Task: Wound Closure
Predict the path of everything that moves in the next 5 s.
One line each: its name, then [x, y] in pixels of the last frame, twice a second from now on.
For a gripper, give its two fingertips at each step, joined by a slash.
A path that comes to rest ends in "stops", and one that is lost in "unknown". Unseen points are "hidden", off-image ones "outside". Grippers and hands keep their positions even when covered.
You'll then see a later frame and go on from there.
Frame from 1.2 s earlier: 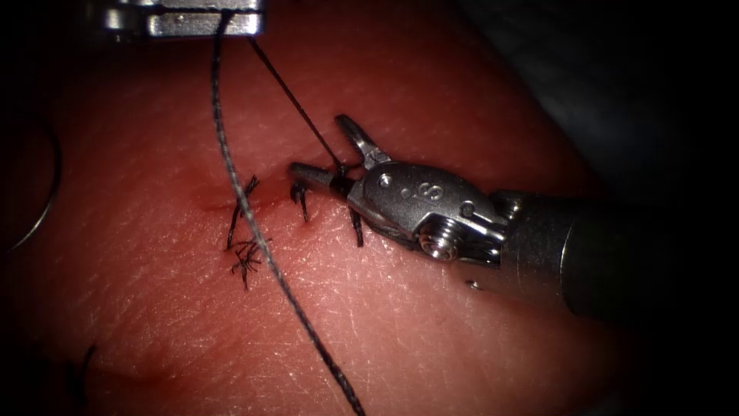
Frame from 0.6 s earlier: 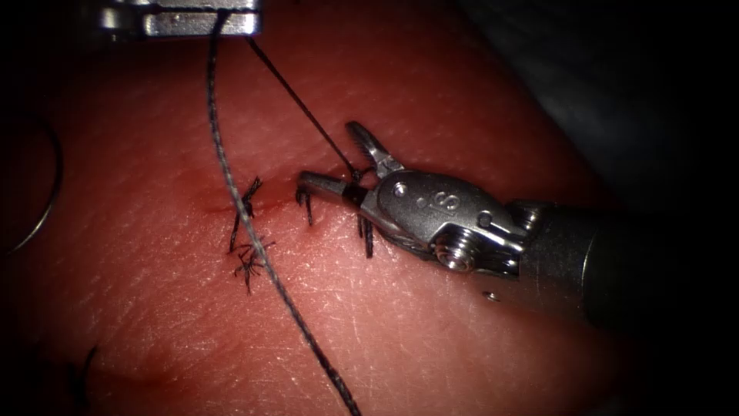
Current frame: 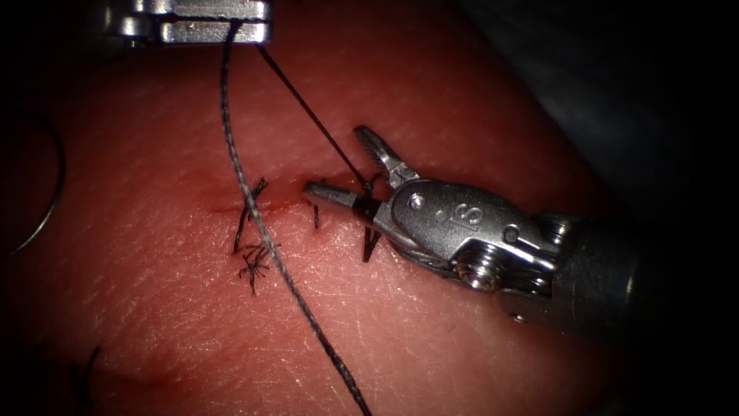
long black suture thread: [247, 201] [248, 203] [258, 205] [249, 208] [236, 210] [302, 215] [446, 236] [535, 305] [557, 343] [561, 332] [562, 314]
left gripper: [271, 10]/[270, 32] [275, 11]/[274, 34] [286, 18]/[285, 42] [280, 25]/[279, 49] [269, 31]/[268, 54] [341, 61]/[339, 86] [480, 161]/[477, 182] [554, 300]/[549, 316] [559, 367]/[547, 397] [515, 354]/[499, 414] [448, 321]/[433, 414]
right gripper: [358, 128]/[305, 187] [346, 115]/[295, 174] [326, 107]/[277, 167] [341, 96]/[291, 156] [364, 85]/[314, 143] [467, 74]/[414, 133] [590, 64]/[536, 120] [638, 56]/[585, 108] [637, 62]/[582, 118] [628, 82]/[572, 141] [620, 103]/[566, 165]

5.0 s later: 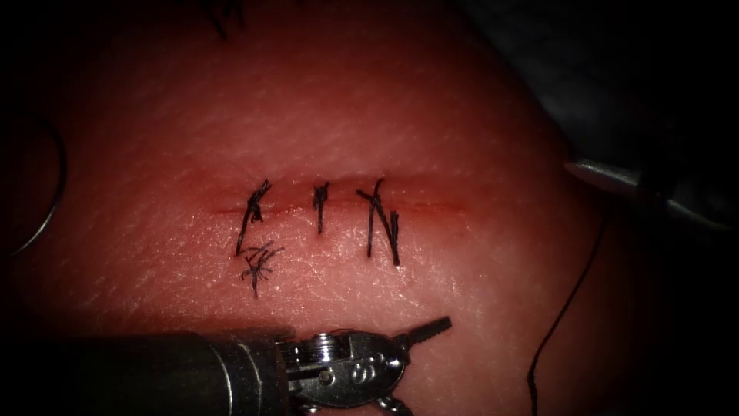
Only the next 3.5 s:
left gripper: [448, 321]/[433, 414] [408, 251]/[400, 394] [391, 228]/[393, 362] [375, 205]/[387, 330] [381, 203]/[395, 313] [394, 207]/[407, 299] [407, 221]/[415, 270] [416, 233]/[418, 247]
right gripper: [620, 103]/[566, 165] [607, 110]/[552, 180] [569, 143]/[529, 215] [531, 177]/[506, 250] [512, 206]/[495, 279] [498, 234]/[487, 308] [492, 243]/[484, 317] [493, 242]/[485, 314]

